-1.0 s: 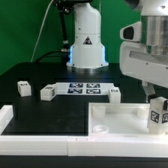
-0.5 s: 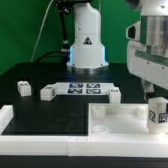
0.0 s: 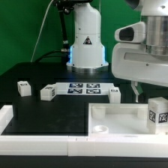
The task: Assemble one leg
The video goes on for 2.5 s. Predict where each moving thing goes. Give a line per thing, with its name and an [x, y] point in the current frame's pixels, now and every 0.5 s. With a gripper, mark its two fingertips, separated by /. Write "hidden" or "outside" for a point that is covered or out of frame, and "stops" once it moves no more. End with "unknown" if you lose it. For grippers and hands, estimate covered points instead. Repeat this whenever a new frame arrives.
white table leg with tags: [159, 116] [159, 116] [157, 116] [153, 117] [147, 116] [142, 116]
white square tabletop: [129, 123] [129, 123] [127, 123] [124, 122] [119, 121] [116, 121]
gripper: [145, 102]/outside [144, 105]/outside [141, 108]/outside [148, 107]/[162, 106] [144, 104]/[159, 107] [134, 101]/[146, 106]

